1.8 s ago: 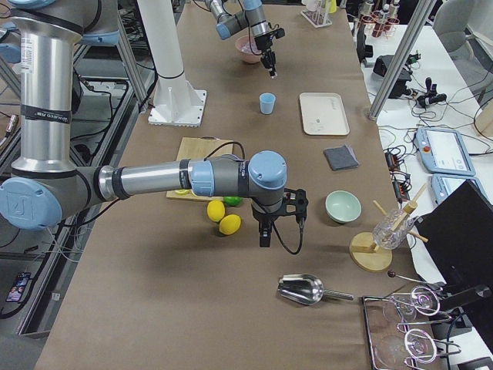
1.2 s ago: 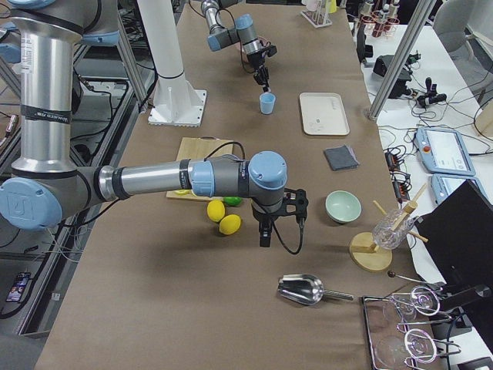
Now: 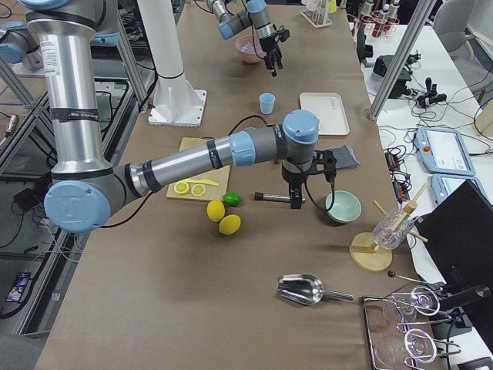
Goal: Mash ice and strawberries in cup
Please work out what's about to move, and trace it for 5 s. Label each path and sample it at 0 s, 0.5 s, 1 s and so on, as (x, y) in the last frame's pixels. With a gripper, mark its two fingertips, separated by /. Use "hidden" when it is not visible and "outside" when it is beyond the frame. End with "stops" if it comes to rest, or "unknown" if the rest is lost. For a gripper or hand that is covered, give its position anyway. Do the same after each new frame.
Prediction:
small strawberry: (277, 160) (277, 160) (277, 160) (277, 160) (277, 160) (277, 160) (277, 160) (277, 160) (280, 157) (282, 154) (277, 135)
robot's left gripper: (282, 69)/(276, 76) (297, 39)/(292, 46) (304, 25)/(302, 33) (301, 7)/(296, 14) (296, 3)/(291, 10) stops
robot's right gripper: (292, 181)/(294, 205) (300, 148)/(304, 169) (299, 139)/(303, 157) (295, 142)/(300, 158) (287, 146)/(292, 161) (280, 149)/(286, 164) (279, 152)/(285, 166) (277, 152)/(282, 165) (276, 155)/(280, 166) (281, 153)/(283, 159) (285, 120)/(286, 126)

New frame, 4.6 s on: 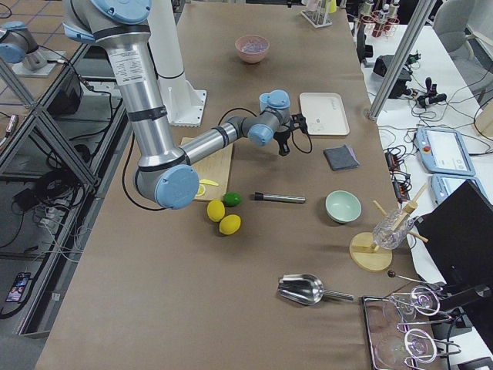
small strawberry: (283, 153) (276, 132) (269, 111) (262, 90) hidden hidden hidden hidden hidden hidden hidden
robot's right gripper: (282, 150)/(284, 156) (284, 114)/(285, 120) (271, 95)/(271, 101) (265, 86)/(265, 91) (266, 87)/(266, 92) (266, 89)/(266, 95) (268, 92)/(268, 97) (269, 86)/(270, 100) (279, 99)/(278, 114) (295, 137)/(293, 153) (303, 169)/(301, 186)

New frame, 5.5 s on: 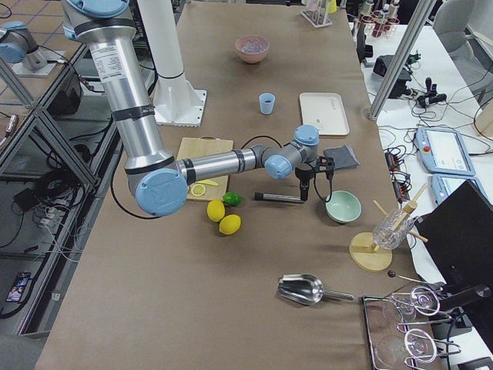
steel muddler with black tip: (280, 198) (280, 198) (280, 196) (282, 193) (284, 186) (295, 153) (291, 122) (287, 92) (283, 68) stops
robot's left gripper: outside/(289, 7) outside/(289, 7) outside/(290, 7) outside/(290, 7) outside/(290, 6) outside/(288, 6) outside/(284, 3) outside outside stops
robot's right gripper: (305, 183)/(304, 200) (300, 185)/(300, 202) (300, 189)/(300, 206) (300, 195)/(300, 203) (306, 187)/(306, 192) (316, 153)/(316, 158) (312, 102)/(313, 107) (311, 63)/(313, 69) (299, 48)/(302, 53) (285, 50)/(289, 54) (287, 49)/(291, 52)

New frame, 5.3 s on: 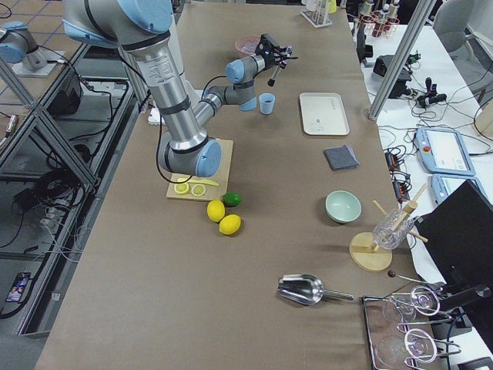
steel muddler with black tip: (280, 67) (278, 73) (276, 79) (274, 83) (275, 79) (280, 71) (281, 70) (277, 79) (277, 77) (279, 71) (282, 76)
robot's right gripper: (287, 50)/(291, 53) (286, 57)/(290, 60) (283, 64)/(287, 67) (281, 69)/(285, 72) (282, 64)/(286, 68) (289, 50)/(293, 54) (289, 52)/(293, 56) (285, 63)/(288, 67) (283, 71)/(286, 75) (284, 67)/(288, 70) (289, 45)/(293, 49)

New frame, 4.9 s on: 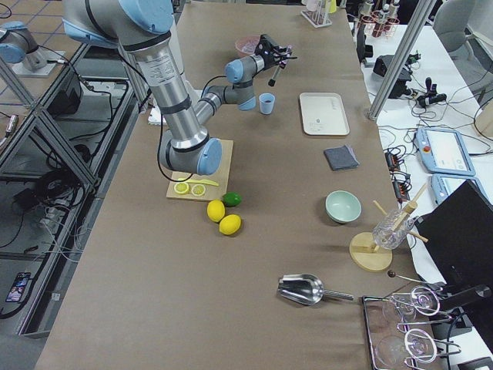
steel muddler with black tip: (280, 67) (287, 96) (295, 125) (302, 154) (291, 170) (280, 185) (276, 186) (277, 191) (278, 196) stops
robot's left gripper: outside outside outside outside outside/(285, 1) outside/(285, 3) outside/(285, 3) outside/(285, 3) outside/(287, 3) outside/(286, 2) outside
robot's right gripper: (288, 50)/(292, 54) (301, 45)/(305, 48) (331, 94)/(335, 97) (325, 149)/(327, 153) (310, 178)/(310, 183) (301, 188)/(300, 193) (296, 190)/(296, 195) (298, 193)/(298, 198) (304, 184)/(305, 197) (301, 179)/(305, 197) (274, 213)/(275, 238)

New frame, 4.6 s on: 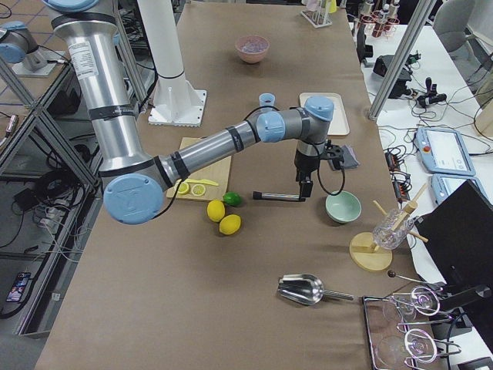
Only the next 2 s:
robot's left gripper: outside/(286, 2) outside outside stops
robot's right gripper: (298, 184)/(301, 202) (270, 218)/(270, 244) (249, 241)/(246, 269) (243, 247)/(238, 276) (242, 248)/(236, 277)

